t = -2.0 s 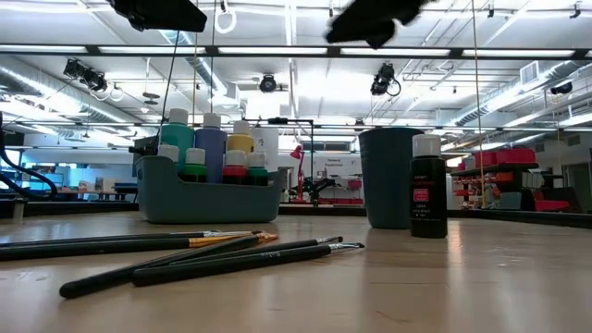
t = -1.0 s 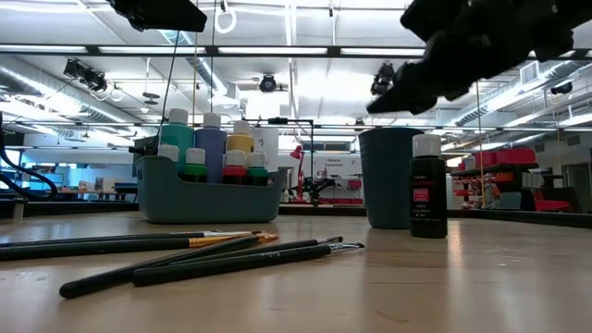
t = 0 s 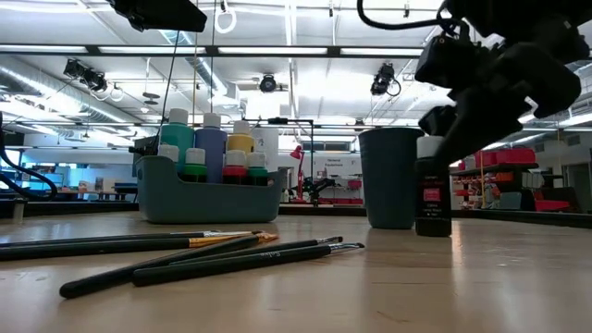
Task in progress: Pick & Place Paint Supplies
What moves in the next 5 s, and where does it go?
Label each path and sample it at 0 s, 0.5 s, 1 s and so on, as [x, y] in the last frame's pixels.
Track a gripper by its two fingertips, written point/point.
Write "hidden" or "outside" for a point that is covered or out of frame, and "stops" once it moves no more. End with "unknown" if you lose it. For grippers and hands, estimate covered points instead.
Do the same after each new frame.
black paint bottle: [433, 187] [376, 115] [286, 60] [216, 155] [219, 173] [218, 182] stops
robot's right gripper: [432, 166]/[419, 171] [382, 90]/[370, 99] [298, 38]/[302, 49] [212, 130]/[223, 131] [221, 161]/[232, 161] [215, 153]/[231, 153] [267, 64]/[273, 71] [430, 48]/[404, 65] outside/[557, 71] outside outside

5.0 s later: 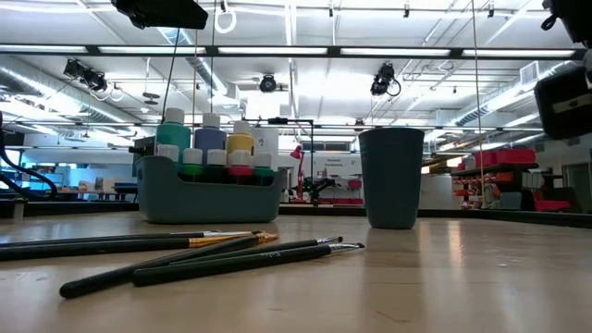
blue paint bottle: hidden hidden hidden hidden hidden hidden hidden [563, 163] [480, 60] [329, 12] [203, 95]
robot's left gripper: [205, 25]/[208, 18] [205, 25]/[208, 18] [205, 25]/[207, 18] [205, 25]/[208, 18] [205, 25]/[208, 18] [207, 19]/[210, 11] [210, 11]/[213, 3] [210, 10]/[213, 2] [210, 10]/[213, 2] [211, 6]/outside outside
robot's right gripper: outside outside outside outside outside outside outside [570, 141]/[542, 151] [454, 20]/[445, 34] outside [161, 62]/[170, 66]

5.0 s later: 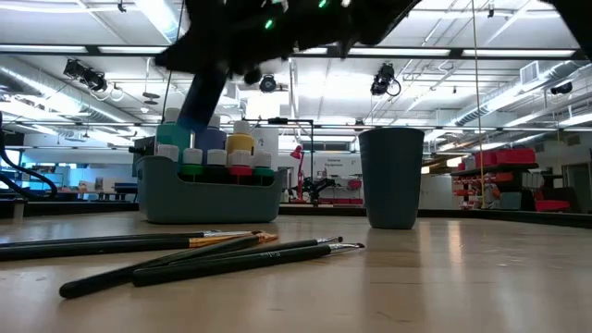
blue paint bottle: [203, 95] [200, 172] [197, 177] [195, 181] stops
robot's left gripper: outside [199, 1]/[205, 1] [199, 1]/[205, 2] [199, 2]/[205, 2] [199, 2]/[205, 3] [199, 2]/[205, 2] outside outside outside outside outside
robot's right gripper: [161, 62]/[170, 66] [163, 142]/[171, 141] [154, 134]/[174, 133] [210, 53]/[220, 61] [320, 7]/[315, 28] [407, 25]/[396, 51] [494, 10]/[468, 55] outside outside outside/[571, 34] outside

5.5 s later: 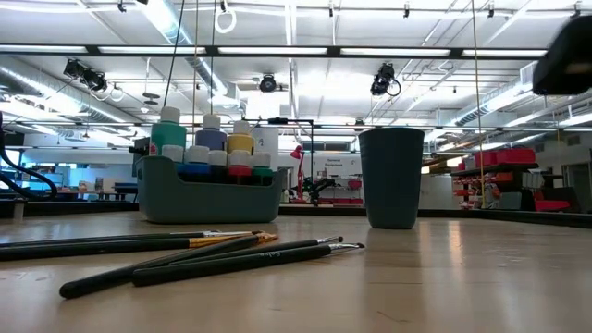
black brush with silver ferrule: [248, 262] [248, 262] [248, 262] [247, 262] [244, 264] [255, 268] [246, 265] [250, 267] [242, 267] [269, 216] [324, 131]
black brush with silver ferrule: [253, 253] [253, 253] [253, 253] [251, 253] [247, 253] [234, 253] [234, 253] [234, 253] [232, 254] [227, 253] [219, 250]
black brush with gold ferrule: [169, 265] [169, 265] [169, 265] [169, 265] [169, 265] [169, 265] [169, 265] [169, 265] [169, 265] [162, 257] [151, 245]
thin black brush: hidden hidden hidden hidden [339, 234] [284, 231] [284, 231] [284, 231] [284, 231] [292, 231] [304, 230]
robot's left gripper: outside outside outside [232, 16]/outside outside outside outside stops
robot's right gripper: outside outside outside [589, 183]/[587, 182] [428, 92]/[428, 92] [403, 71]/[400, 69] outside [354, 154]/[333, 155] [340, 253]/[325, 246] [345, 258]/[345, 258] [348, 126]/[348, 126]

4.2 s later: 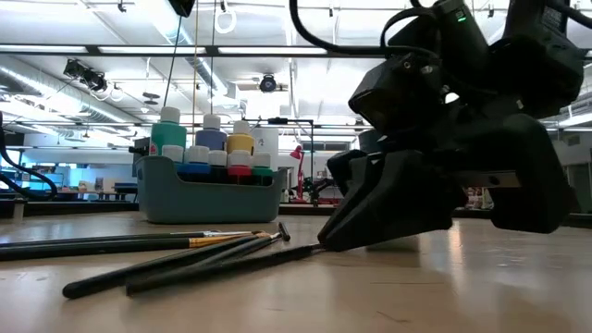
black brush with silver ferrule: [236, 266] [291, 182] [341, 111] [383, 70] [420, 75] [419, 130] hidden hidden hidden hidden hidden
black brush with silver ferrule: [231, 254] [224, 251] [223, 254] [233, 264] [241, 277] [250, 298] [255, 311] [251, 300] stops
black brush with gold ferrule: [169, 265] [158, 252] [151, 245] stops
thin black brush: [284, 231] [297, 231] [304, 230] stops
robot's right gripper: [343, 256]/[336, 254] [358, 240]/[358, 240] [371, 95]/[371, 95] [425, 61]/[425, 61] [452, 61]/[452, 61] [442, 97]/[442, 97] [420, 121]/[414, 119] [395, 106]/[388, 101] [377, 51]/[369, 53] outside/[424, 4] [454, 92]/[419, 107]

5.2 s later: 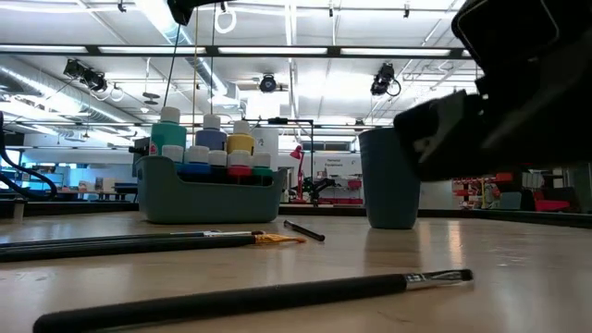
black brush with silver ferrule: [251, 301] [251, 301] [251, 301] [247, 292] [250, 158] [323, 31] [360, 2] [369, 50] [383, 58] [401, 78] [409, 117]
robot's right gripper: [478, 154]/[422, 165] [439, 221]/[394, 217] [457, 269]/[405, 253] [439, 274]/[431, 272] [392, 163]/[391, 163] [406, 28]/[406, 28] [419, 8]/[419, 8] [413, 48]/[413, 48] [414, 40]/[414, 40] [440, 38]/[440, 38] [435, 85]/[435, 85]

